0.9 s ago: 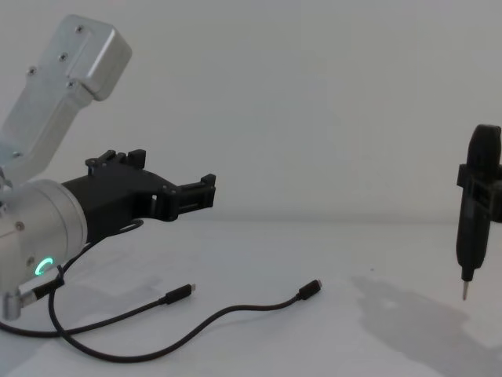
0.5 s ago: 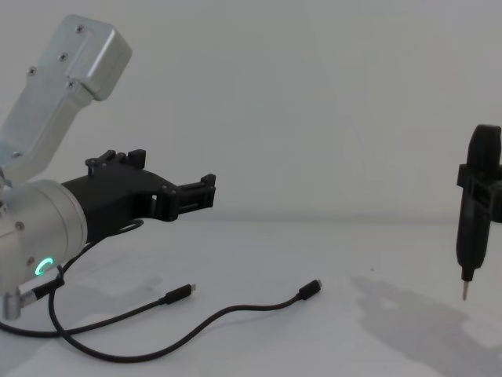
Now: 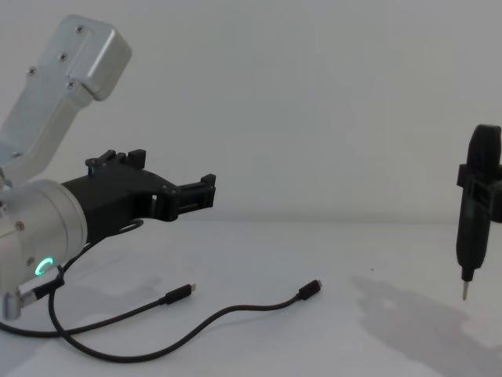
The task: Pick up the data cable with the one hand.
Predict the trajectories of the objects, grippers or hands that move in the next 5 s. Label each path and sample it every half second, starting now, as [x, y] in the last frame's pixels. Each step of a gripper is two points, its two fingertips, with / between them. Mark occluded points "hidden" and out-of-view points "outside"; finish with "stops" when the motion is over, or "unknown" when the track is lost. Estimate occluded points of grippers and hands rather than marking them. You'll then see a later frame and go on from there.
left gripper: [139, 159]/[209, 185] [139, 159]/[209, 185] [159, 159]/[228, 186] [189, 180]/[253, 210] [205, 209]/[265, 241] [211, 244]/[268, 276] [216, 270]/[270, 305] [213, 283]/[265, 317] [218, 288]/[261, 317] [228, 295]/[250, 310] [233, 299]/[242, 305]

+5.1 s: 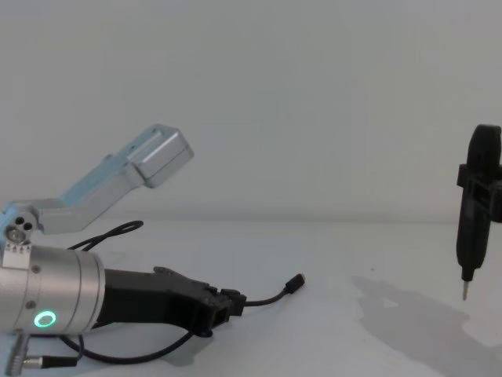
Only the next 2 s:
black data cable: [145, 311] [156, 303] [167, 296] [171, 294] [172, 293]
black test pen: [477, 203] [464, 200] [431, 188] [402, 173] [389, 165]
left gripper: [234, 299]/[240, 304] [255, 287]/[261, 292] [275, 274]/[280, 280] [282, 270]/[286, 275] [283, 268]/[288, 274]
right gripper: [463, 176]/[483, 173] [451, 174]/[472, 171] [419, 163]/[441, 161] [391, 149]/[413, 148] [377, 142]/[399, 140]

